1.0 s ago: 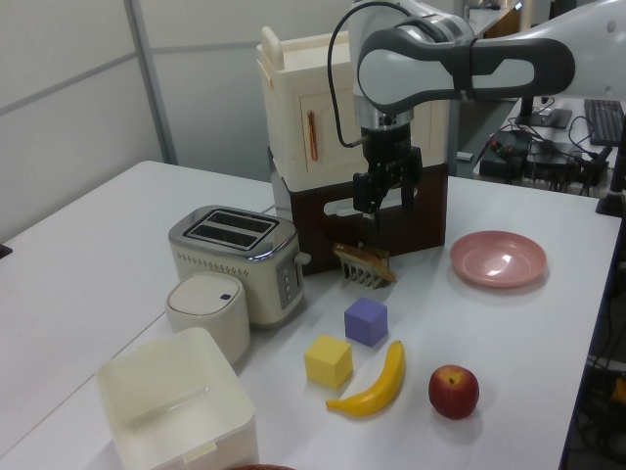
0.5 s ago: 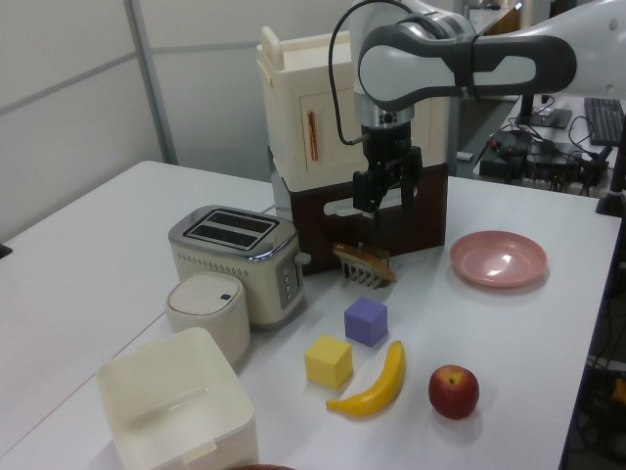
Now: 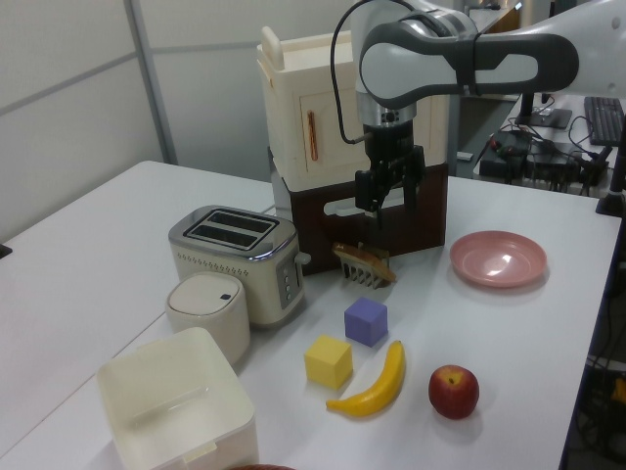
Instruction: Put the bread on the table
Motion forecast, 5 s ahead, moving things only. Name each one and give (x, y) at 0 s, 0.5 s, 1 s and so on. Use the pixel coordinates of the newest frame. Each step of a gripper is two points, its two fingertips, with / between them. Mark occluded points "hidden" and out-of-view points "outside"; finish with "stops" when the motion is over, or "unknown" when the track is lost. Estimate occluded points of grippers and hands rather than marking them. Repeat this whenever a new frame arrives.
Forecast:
gripper: (411, 209)/(379, 229) (411, 209)/(379, 229) (413, 210)/(381, 230) (415, 212)/(383, 233) (413, 227)/(382, 250) (412, 231)/(382, 253) (413, 232)/(382, 254) (413, 233)/(382, 255) (387, 256)/(359, 284) (352, 332)/(326, 374) (340, 433)/outside

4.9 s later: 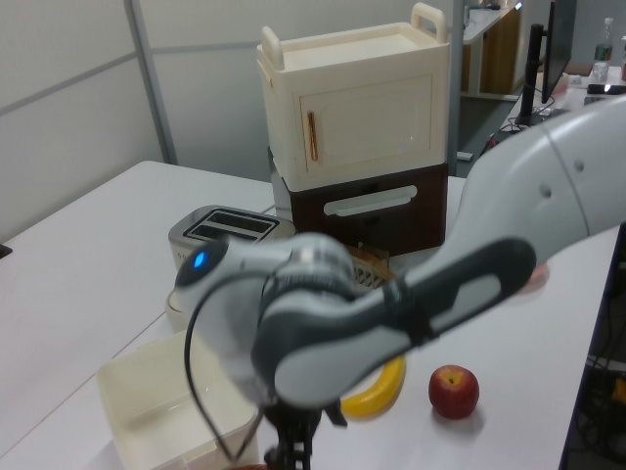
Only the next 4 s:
orange-striped bread roll: hidden hidden hidden hidden (322, 425) (344, 363) (364, 416) stops
yellow banana: (378, 388) (378, 388) (378, 388) (378, 388) (378, 388) (378, 388) (373, 374) stops
gripper: (340, 425)/outside outside outside outside (323, 419)/(314, 438) (353, 344)/(340, 368) (362, 322)/(336, 366) (392, 240)/(363, 270) (415, 206)/(383, 227)

